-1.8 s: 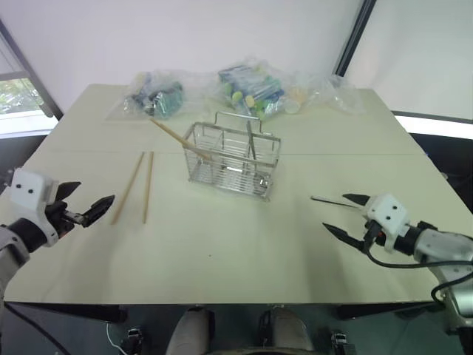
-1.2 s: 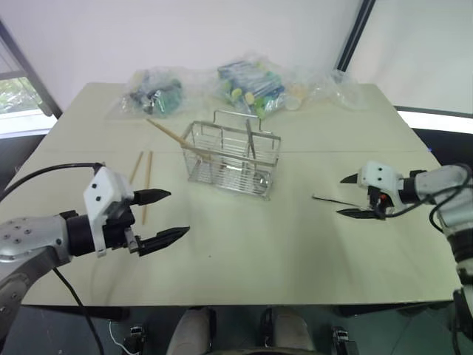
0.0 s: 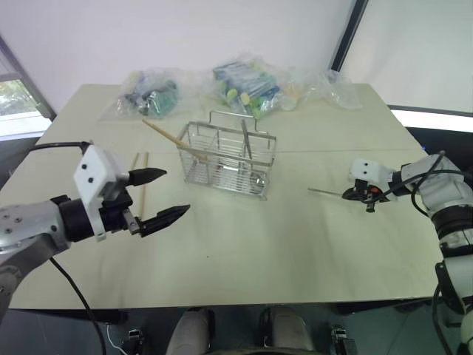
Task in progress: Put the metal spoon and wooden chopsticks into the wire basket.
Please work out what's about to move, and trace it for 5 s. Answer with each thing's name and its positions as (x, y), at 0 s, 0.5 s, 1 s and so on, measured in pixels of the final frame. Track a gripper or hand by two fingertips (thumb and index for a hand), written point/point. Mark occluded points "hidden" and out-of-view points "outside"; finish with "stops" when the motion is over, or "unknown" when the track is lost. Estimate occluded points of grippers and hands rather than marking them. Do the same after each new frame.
metal spoon: (347, 195) (327, 205) (292, 133) (251, 137) (248, 151) (249, 155) (251, 155) (254, 155) stops
wooden chopstick: (122, 189) (122, 189) (122, 189) (122, 189) (122, 189) (122, 189) (123, 189) (126, 188) (124, 186) (122, 128) (150, 53)
left gripper: (167, 172)/(191, 205) (162, 158)/(186, 189) (162, 148)/(187, 178) (165, 139)/(190, 171) (137, 98)/(168, 127) (90, 130)/(103, 133) (103, 162)/(115, 159) (117, 175)/(132, 173) (124, 179)/(132, 177) (113, 104)/(118, 103) (136, 17)/(141, 16)
right gripper: (343, 194)/(341, 197) (325, 203)/(324, 206) (296, 127)/(292, 132) (263, 112)/(250, 121) (291, 77)/(272, 92) (286, 142)/(277, 167) (284, 163)/(275, 190) (285, 165)/(275, 191) (288, 170)/(277, 194) (293, 172)/(282, 196) (298, 171)/(286, 195)

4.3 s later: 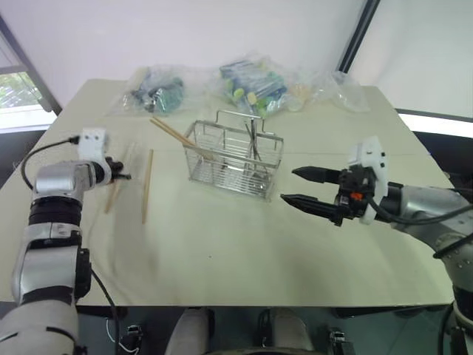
wooden chopstick: (120, 177) (126, 53) (185, 52) (196, 107) (199, 118) (199, 118) (199, 118) (201, 118) stops
wooden chopstick: (148, 187) (148, 187) (148, 187) (148, 187) (148, 187) (148, 187) (148, 187) (148, 187) (149, 185) (145, 183) (145, 117)
left gripper: (118, 169)/(123, 166) (106, 7)/(110, 7) (182, 31)/(186, 30) (182, 43)/(206, 34) (167, 74)/(192, 66) (148, 109)/(170, 104) (136, 143)/(155, 140) (144, 166)/(163, 164) (146, 168)/(152, 167) (141, 166)/(147, 166) outside
right gripper: (291, 172)/(280, 195) (296, 172)/(284, 196) (302, 171)/(288, 193) (304, 168)/(289, 189) (300, 170)/(286, 191) (295, 174)/(282, 195) (291, 177)/(279, 200) (293, 175)/(281, 197) (293, 175)/(280, 198) (293, 168)/(281, 192) (297, 161)/(284, 185)
human hand: outside outside outside outside outside outside outside outside (452, 139)/(443, 135) (428, 141)/(433, 145) (421, 131)/(427, 139)

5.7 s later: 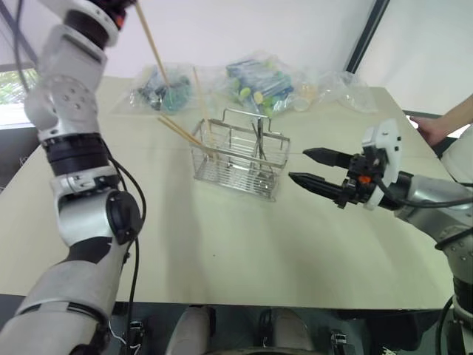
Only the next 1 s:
wooden chopstick: (144, 24) (179, 71) (201, 122)
left gripper: outside (155, 8)/(173, 9) (170, 18)/(203, 21)
human hand: (410, 118)/(418, 131) (407, 119)/(412, 128) (404, 118)/(406, 126)

